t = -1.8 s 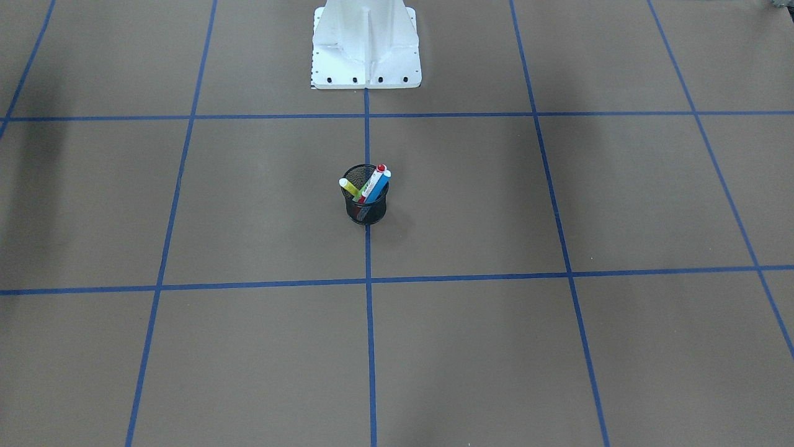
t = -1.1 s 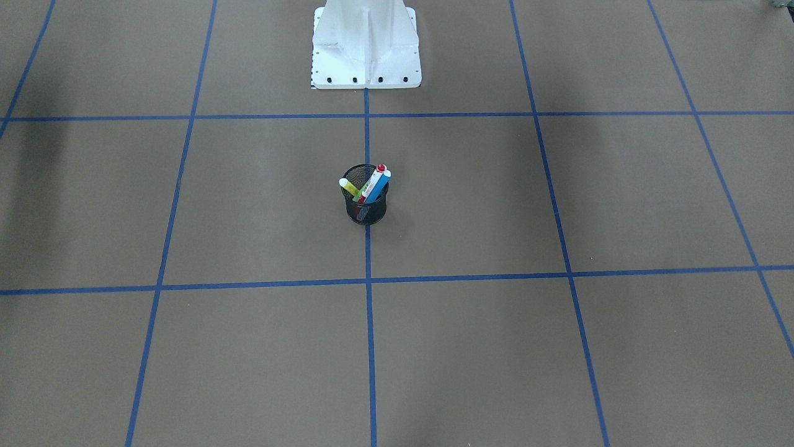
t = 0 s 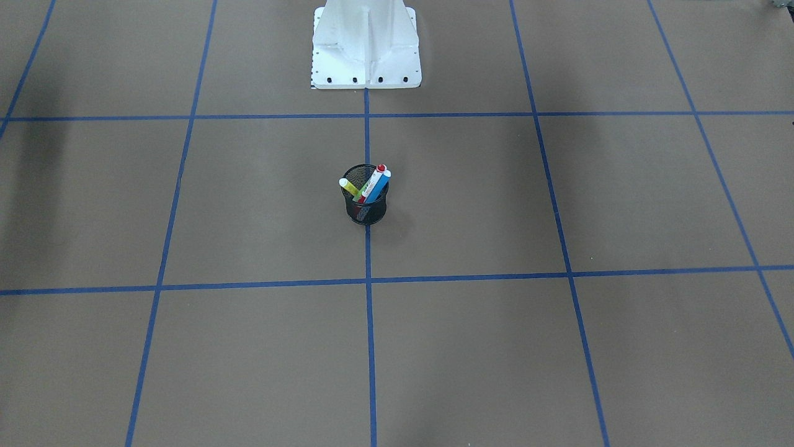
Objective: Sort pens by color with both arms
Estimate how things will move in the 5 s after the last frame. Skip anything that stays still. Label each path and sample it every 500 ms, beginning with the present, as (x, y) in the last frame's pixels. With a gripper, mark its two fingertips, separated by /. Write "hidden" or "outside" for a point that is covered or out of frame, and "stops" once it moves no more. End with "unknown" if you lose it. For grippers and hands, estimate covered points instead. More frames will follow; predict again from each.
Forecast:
robot's left gripper: outside outside/(789, 127) outside/(788, 128) outside/(789, 127) outside/(788, 127) outside/(788, 127) outside/(788, 127) outside/(782, 135) (756, 135)/(724, 143) (638, 147)/(607, 160) (527, 152)/(497, 173)
robot's right gripper: outside outside outside outside outside outside (27, 198)/outside (33, 197)/outside (12, 192)/outside outside outside

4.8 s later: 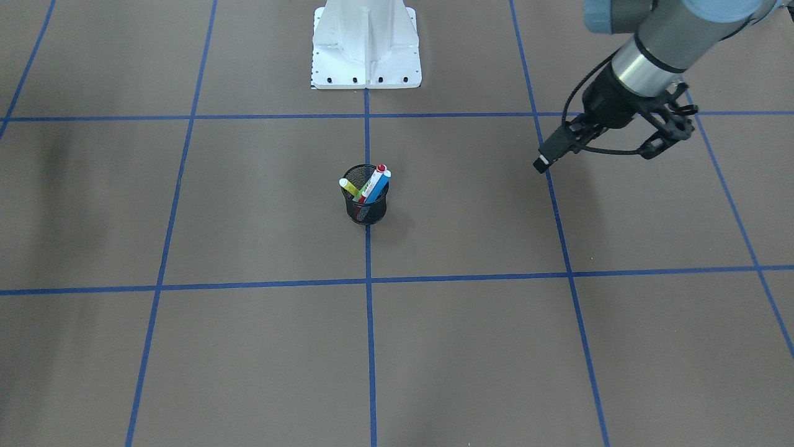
blue marker: (373, 195) (373, 195) (373, 195) (373, 195) (373, 195) (373, 195) (371, 191) (368, 192) (364, 207) (361, 222) (350, 249)
robot's left gripper: (571, 152)/(539, 169) (487, 156)/(460, 180) (442, 167)/(422, 196) (416, 161)/(396, 190) (400, 164)/(380, 192) (394, 168)/(378, 192) (386, 176)/(380, 185) (382, 170)/(377, 175) (388, 150)/(383, 155) (388, 173)/(384, 177) (357, 224)/(351, 229)

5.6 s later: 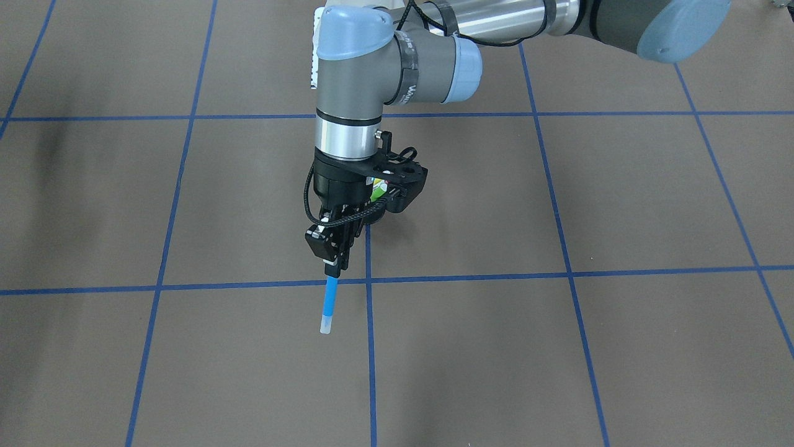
blue marker: (330, 297) (325, 297) (320, 297) (315, 296) (312, 293) (306, 293) (308, 289) (315, 279) (321, 271) stops
robot's left gripper: (339, 269)/(333, 275) (339, 276)/(333, 283) (328, 276)/(323, 283) (321, 273)/(316, 279) (317, 269)/(312, 275) (315, 270)/(309, 276) (303, 262)/(294, 270) (314, 244)/(283, 267) (341, 227)/(303, 243) (444, 219)/(397, 226) (549, 212)/(497, 212)

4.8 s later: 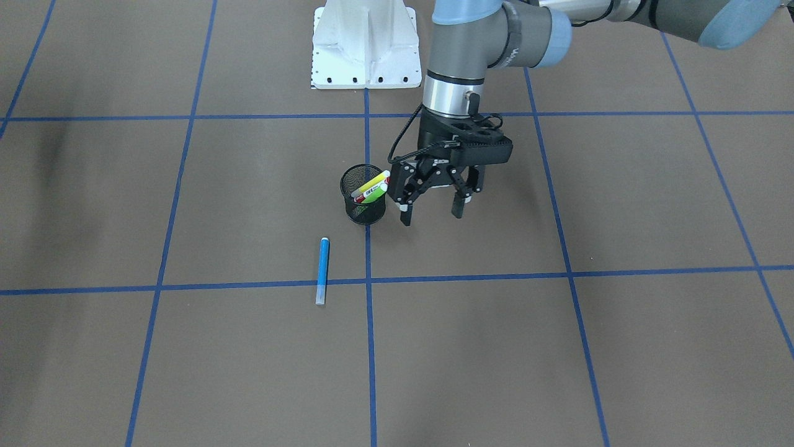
robot's left gripper: (500, 214)/(450, 217) (607, 211)/(553, 208) (692, 205)/(635, 198) (724, 196)/(667, 189) (732, 190)/(677, 184) (748, 188)/(693, 180) (760, 186)/(705, 177) stops
robot's right gripper: outside outside (93, 196)/(49, 197) (223, 191)/(181, 188) (324, 168)/(278, 161) (386, 164)/(339, 154) (417, 177)/(382, 166) (417, 183)/(389, 173) (406, 181)/(381, 172) (399, 186)/(377, 178) (394, 186)/(378, 180)

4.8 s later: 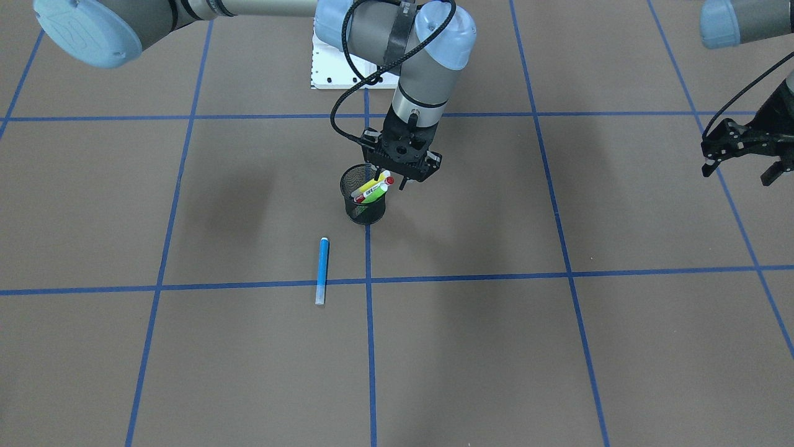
red and white marker: (371, 194) (366, 187) (361, 180) (356, 173) (353, 163) (367, 207) (368, 237) (367, 263) (365, 289) stops
robot's right gripper: (396, 187)/(377, 180) (393, 185)/(381, 180) (390, 180)/(381, 177) (370, 158)/(360, 155) (363, 141)/(353, 138) (378, 178)/(367, 176) (391, 257)/(380, 254) (388, 270)/(378, 268) (374, 266)/(364, 264) stops

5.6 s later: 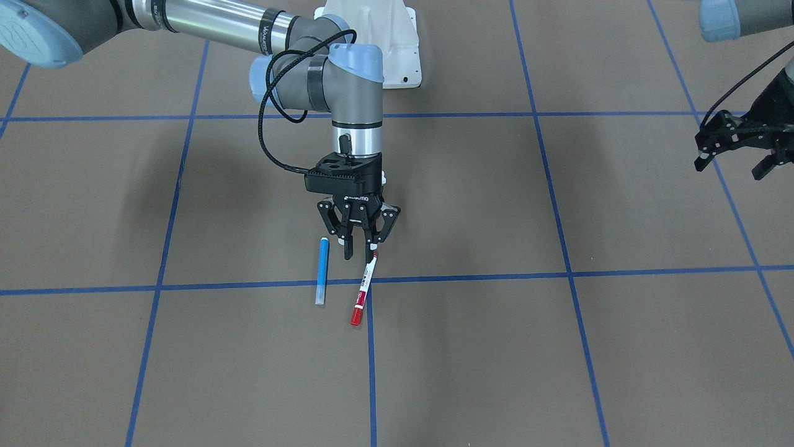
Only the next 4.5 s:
robot's left gripper: (752, 177)/(699, 169) (750, 177)/(697, 170) (723, 185)/(672, 183) (577, 192)/(529, 186) (484, 192)/(438, 184) (440, 197)/(397, 185) (410, 206)/(374, 197) (390, 198)/(371, 194) (385, 192)/(368, 189) (375, 186)/(375, 186)
robot's right gripper: (367, 262)/(351, 259) (365, 241)/(336, 238) (311, 217)/(279, 214) (231, 201)/(179, 199) (130, 202)/(73, 203) (74, 205)/(16, 209) (69, 205)/(11, 209) stops

